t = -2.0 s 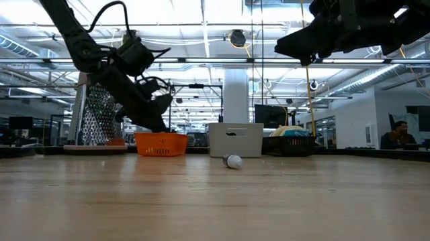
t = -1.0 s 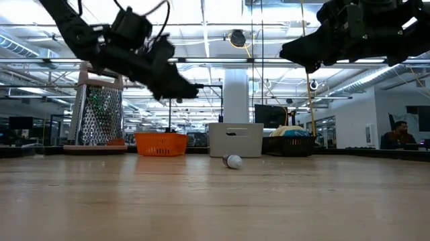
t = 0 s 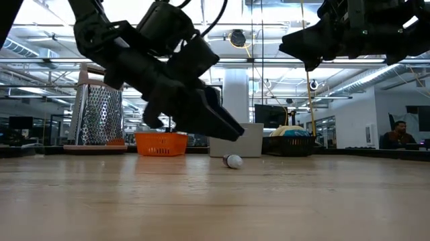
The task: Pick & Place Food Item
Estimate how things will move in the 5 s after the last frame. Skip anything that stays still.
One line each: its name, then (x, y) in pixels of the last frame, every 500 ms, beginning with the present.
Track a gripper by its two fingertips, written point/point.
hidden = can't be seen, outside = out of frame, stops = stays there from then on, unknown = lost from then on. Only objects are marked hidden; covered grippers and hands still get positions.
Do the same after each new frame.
small white bottle with dark label: (232, 161) (232, 161) (232, 161) (232, 161) (238, 161) (247, 162) (229, 102) (167, 106) (168, 119) (169, 130) hidden
robot's left gripper: (240, 130)/(235, 134) (236, 143)/(229, 149) (236, 143)/(227, 149) (236, 142)/(227, 149) (240, 156)/(231, 164) (240, 163)/(234, 167) (226, 105)/(225, 105) (164, 105)/(166, 105) (161, 130)/(164, 130) (163, 128)/(167, 127) (166, 123)/(169, 123)

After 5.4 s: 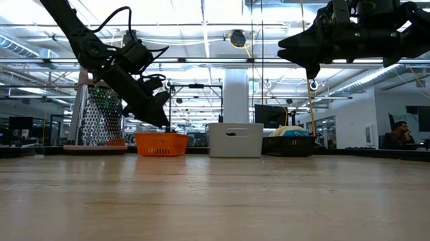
robot's left gripper: (163, 126)/(169, 125) (150, 97)/(156, 91) (119, 68)/(119, 59) (115, 62)/(111, 51) (108, 63)/(102, 54) (103, 65)/(96, 56) (109, 68)/(101, 57) stops
robot's right gripper: (276, 53)/(275, 61) (281, 44)/(280, 51) (304, 33)/(302, 41) (315, 32)/(313, 40) (326, 26)/(323, 34) (333, 32)/(329, 40) (328, 52)/(324, 59) (339, 40)/(331, 48) (335, 65)/(328, 72) (335, 85)/(329, 90) (335, 86)/(329, 91)

